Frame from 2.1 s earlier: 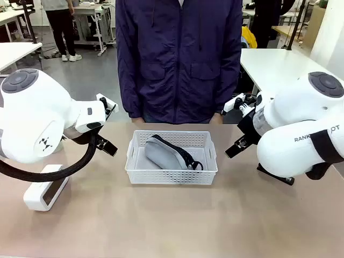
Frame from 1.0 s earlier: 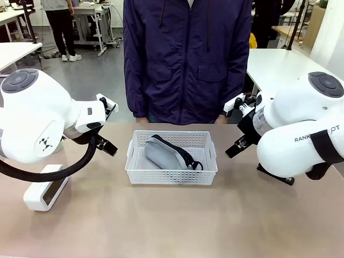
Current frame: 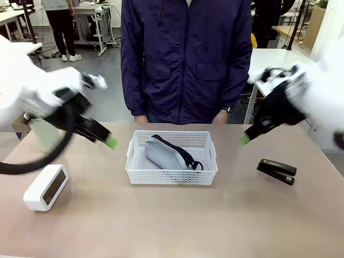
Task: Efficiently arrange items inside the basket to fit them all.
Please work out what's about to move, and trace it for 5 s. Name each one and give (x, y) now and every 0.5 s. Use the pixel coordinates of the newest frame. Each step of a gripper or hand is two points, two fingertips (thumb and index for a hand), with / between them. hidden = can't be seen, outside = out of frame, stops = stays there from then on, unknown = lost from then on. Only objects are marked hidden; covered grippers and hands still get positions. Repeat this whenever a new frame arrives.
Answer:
grey pencil case with black zipper: (169, 154) (169, 154) (173, 153) (189, 146) (191, 149) (193, 152) (195, 155) stops
hand on the left: (148, 128)/(144, 135) (152, 118)/(149, 123) (167, 135)/(162, 141) (182, 115)/(177, 123) (166, 121)/(161, 128) (150, 126)/(145, 134) (136, 131)/(132, 138) (133, 131)/(129, 138) (134, 130)/(130, 138) (141, 128)/(137, 136) (148, 127)/(144, 135)
hand on the right: (211, 126)/(215, 133) (200, 117)/(202, 121) (169, 144)/(181, 144) (185, 128)/(193, 132) (191, 127)/(198, 133) (197, 127)/(202, 134) (202, 126)/(205, 134) (200, 127)/(203, 135) (201, 128)/(205, 136) (207, 128)/(211, 136) (213, 128)/(217, 136)
robot's left gripper: (114, 146)/(97, 140) outside outside outside outside outside outside (6, 164)/outside (46, 146)/(17, 147) (47, 148)/(18, 149) (51, 162)/(23, 162)
robot's right gripper: (261, 132)/(243, 141) outside outside outside outside stops

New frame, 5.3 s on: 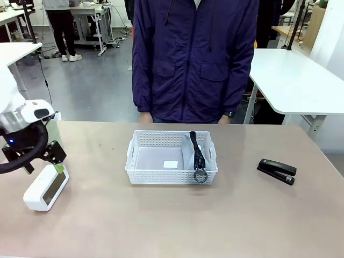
white digital clock: (46, 187) (46, 187) (46, 186) (43, 182) (40, 177) (26, 149) (13, 128) (15, 121) (55, 113) (112, 125) (148, 137)
hand on the right: (217, 128)/(220, 137) (213, 128)/(216, 137) stops
robot's left gripper: (58, 172)/(31, 172) (62, 189)/(36, 189) (55, 192)/(45, 191) (51, 191)/(50, 191) (56, 188)/(41, 187) (43, 149)/(28, 151) (21, 115)/(11, 121) (28, 120)/(17, 125) (77, 114)/(65, 113) (144, 114)/(135, 110) (159, 147)/(152, 139)

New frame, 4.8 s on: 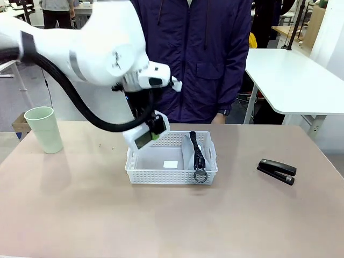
white digital clock: (146, 132) (149, 140) (152, 144) (154, 148) (157, 153) (160, 157) (160, 157) (160, 157) (160, 157) (161, 158) (159, 163)
hand on the left: outside outside outside outside outside outside outside (152, 128)/(147, 136) outside outside (154, 147)/(137, 164)
hand on the right: (211, 127)/(214, 135) (211, 127)/(215, 135) (212, 127)/(215, 135) (212, 127)/(216, 135) (213, 127)/(216, 135) (213, 127)/(217, 135) (213, 127)/(217, 135) (212, 127)/(216, 135) (204, 129)/(208, 138) (187, 137)/(191, 148) (177, 143)/(181, 161)
robot's left gripper: (157, 137)/(149, 130) (160, 147)/(152, 140) (161, 149)/(153, 142) (166, 157)/(159, 150) (169, 163)/(162, 156) (171, 164)/(160, 154) (172, 163)/(159, 152) (171, 154)/(157, 142) (129, 141)/(114, 133) (11, 126)/(13, 141) outside

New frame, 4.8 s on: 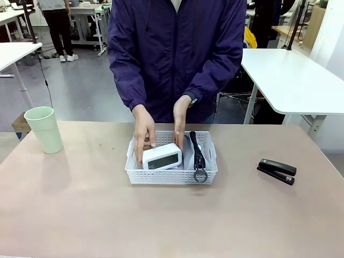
white digital clock: (162, 158) (158, 168) stops
hand on the left: (154, 146)/(140, 162) (154, 148)/(135, 166) (154, 131)/(141, 143) (149, 107)/(147, 112) (141, 117)/(138, 123) (134, 127)/(130, 134) (134, 131)/(130, 139) (140, 131)/(135, 138) (146, 131)/(142, 138) stops
hand on the right: (177, 141)/(181, 154) (178, 145)/(182, 166) (176, 129)/(177, 144) (176, 105)/(173, 110) (185, 114)/(184, 121) (193, 123)/(195, 131) (199, 127)/(203, 135) (204, 127)/(208, 135) (210, 127)/(214, 135) (213, 128)/(217, 136) (214, 128)/(218, 136)
robot's left gripper: outside outside/(1, 156) outside stops
robot's right gripper: outside outside outside outside outside (324, 144)/(308, 132) (299, 162)/(276, 156) (299, 165)/(276, 159) (292, 167)/(273, 172) (288, 158)/(274, 169) (286, 157)/(273, 169)

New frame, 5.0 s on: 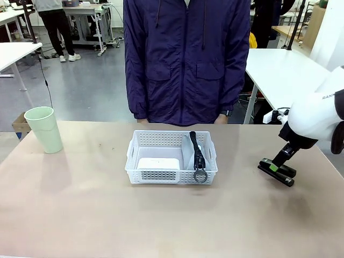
black stapler: (277, 172) (277, 172) (277, 172) (279, 170) (279, 169) (283, 150) (288, 141) (263, 141) (205, 138) (169, 138) (165, 145)
robot's right gripper: (286, 157)/(273, 169) (284, 165)/(271, 176) (278, 171)/(272, 177) (276, 171)/(275, 172) (278, 169)/(273, 173) (280, 151)/(275, 156) (283, 140)/(278, 145) (277, 139)/(273, 145) (204, 133)/(203, 140) (164, 137)/(164, 145) (161, 144)/(161, 151)

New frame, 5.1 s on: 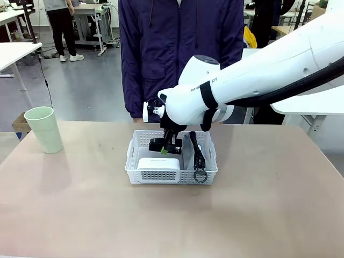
black stapler: (166, 146) (167, 148) (167, 153) (167, 153) (167, 153) (166, 153) (165, 155) (162, 159) (161, 163) stops
hand on the left: (145, 130)/(141, 138) (145, 130)/(141, 138) (144, 129)/(140, 137) (144, 127)/(140, 134) (148, 122)/(144, 129) (154, 131)/(146, 146) (156, 130)/(149, 146) (152, 114)/(151, 122) (147, 105)/(149, 107) (137, 121)/(135, 127) (131, 131)/(126, 139)
hand on the right: (209, 127)/(213, 135) (209, 127)/(213, 135) (209, 127)/(212, 135) (208, 125)/(212, 133) (203, 119)/(206, 127) (186, 126)/(190, 142) (177, 126)/(179, 144) (178, 114)/(174, 125) (182, 106)/(174, 112) (192, 118)/(191, 125) (198, 124)/(202, 133)
robot's left gripper: outside outside outside outside outside outside outside outside outside (4, 133)/(13, 137) (4, 137)/(4, 133)
robot's right gripper: (163, 146)/(162, 153) (164, 145)/(164, 157) (164, 144)/(164, 158) (167, 131)/(166, 148) (218, 114)/(213, 127) (287, 132)/(285, 125) (306, 139)/(308, 122) (302, 135)/(304, 119) stops

